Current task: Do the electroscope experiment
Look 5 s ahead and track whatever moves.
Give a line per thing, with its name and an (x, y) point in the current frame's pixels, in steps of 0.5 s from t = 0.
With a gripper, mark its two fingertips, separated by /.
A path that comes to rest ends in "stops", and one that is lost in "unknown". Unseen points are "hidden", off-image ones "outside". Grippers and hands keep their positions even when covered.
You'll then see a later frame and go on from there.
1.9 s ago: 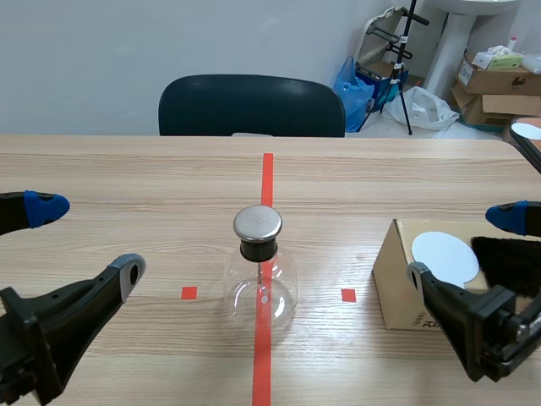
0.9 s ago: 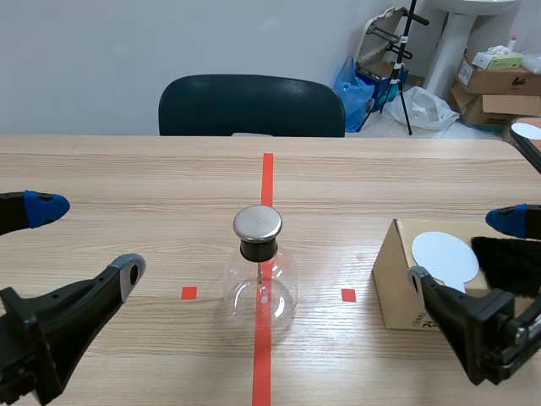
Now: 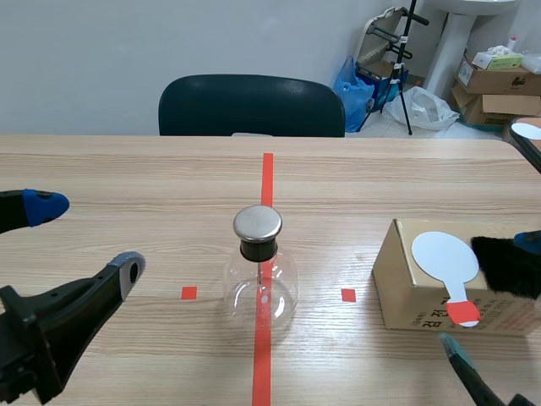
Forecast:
robot's right gripper: (450, 341)/(525, 255) (478, 389)/outside (460, 380)/(518, 292) (441, 372)/(487, 301) (439, 347)/(485, 285) (437, 340)/(484, 279) (436, 335)/(483, 274) (439, 325)/(469, 284) (458, 306)/(459, 304) stops

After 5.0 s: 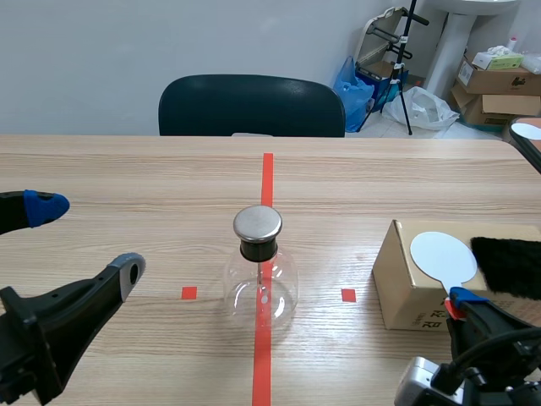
white round paddle with red-taped handle: (447, 270) (447, 270) (447, 270) (447, 270) (447, 270) (447, 270) (447, 268) (443, 259) (423, 239) (389, 210) (366, 199)
robot's left gripper: (74, 207)/(140, 255) (74, 207)/(140, 255) (74, 207)/(140, 255) (74, 207)/(140, 255) (74, 207)/(140, 255) (74, 207)/(140, 255) (73, 207)/(139, 255) (72, 206)/(139, 254) (72, 206)/(139, 254) (90, 201)/(136, 275) (116, 247)/(121, 259)
robot's right gripper: (457, 305)/(458, 304) (457, 305)/(458, 304) (457, 305)/(458, 304) (457, 305)/(458, 304) (457, 305)/(458, 304) (457, 305)/(458, 304) (457, 305)/(458, 304) (452, 305)/(453, 304) (437, 265)/(437, 264) (397, 226)/(398, 225) (368, 237)/(368, 235)

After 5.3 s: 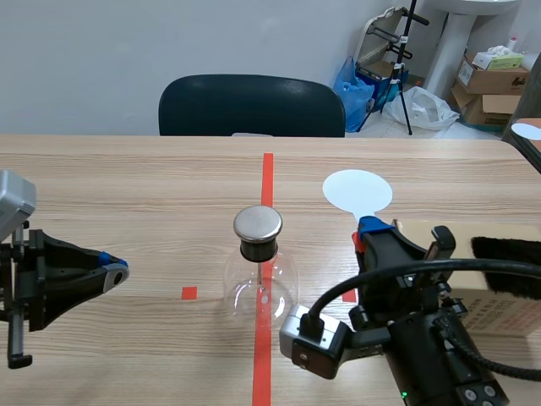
white round paddle with red-taped handle: (360, 206) (359, 204) (359, 204) (359, 204) (359, 204) (359, 204) (359, 204) (359, 204) (360, 204) (361, 204) (338, 209)
robot's left gripper: (128, 265)/(128, 265) (197, 294)/(197, 294) (208, 285)/(208, 285) stops

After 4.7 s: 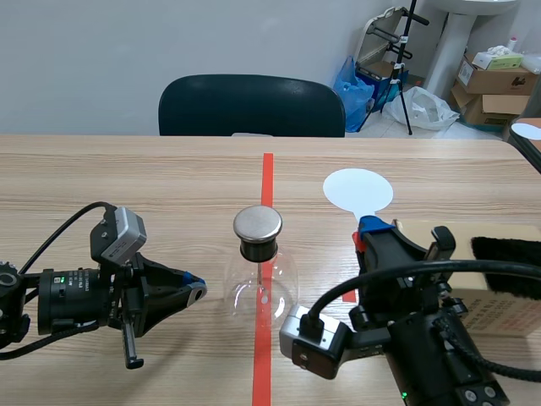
white round paddle with red-taped handle: (361, 204) (322, 213) (284, 227) (268, 233) (268, 233) (282, 228) (349, 207) (393, 201) (370, 205) (295, 222) (265, 235)
robot's right gripper: (367, 234)/(367, 233) (344, 238)/(344, 237) (290, 259)/(290, 258) (287, 262)/(287, 261) (287, 262)/(287, 261) (293, 258)/(294, 257) (360, 235)/(361, 234) (400, 231)/(401, 230) (379, 232)/(380, 231) (302, 254)/(302, 253) (284, 263)/(284, 262)

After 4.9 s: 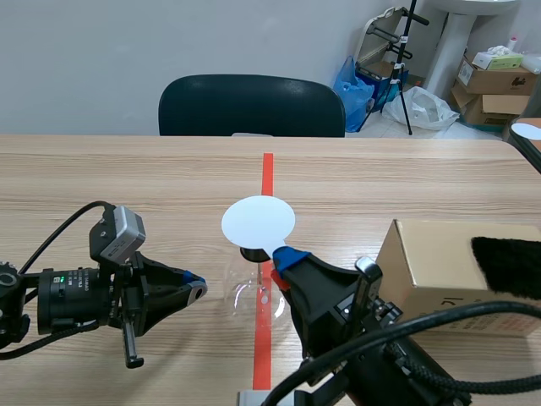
white round paddle with red-taped handle: (265, 235) (265, 235) (300, 222) (336, 210) (371, 204) (391, 202) stops
robot's right gripper: (284, 263)/(284, 262) (284, 263)/(284, 262) (284, 263)/(284, 262) (336, 240)/(336, 239) (386, 232)/(387, 231) (394, 231)/(395, 230) stops

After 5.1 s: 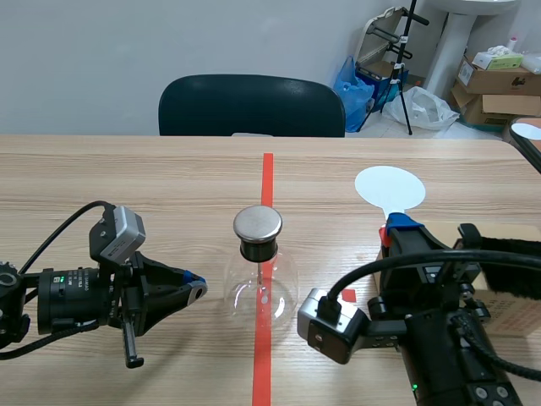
white round paddle with red-taped handle: (391, 202) (391, 202) (389, 203) (387, 203) (444, 207) (500, 211) (529, 226) (539, 253) (536, 271) (528, 278) (515, 282)
robot's left gripper: (207, 282)/(207, 282) (207, 282)/(207, 282) (207, 282)/(207, 282) (207, 282)/(207, 282) (207, 282)/(207, 282) (207, 281)/(207, 281) (140, 283)/(140, 283) (6, 299)/(6, 299) outside (1, 250)/outside outside
robot's right gripper: (394, 231)/(395, 230) (394, 231)/(395, 230) (394, 231)/(395, 230) (391, 232)/(391, 231) (449, 223)/(450, 222) (517, 244)/(518, 243) outside outside outside outside outside

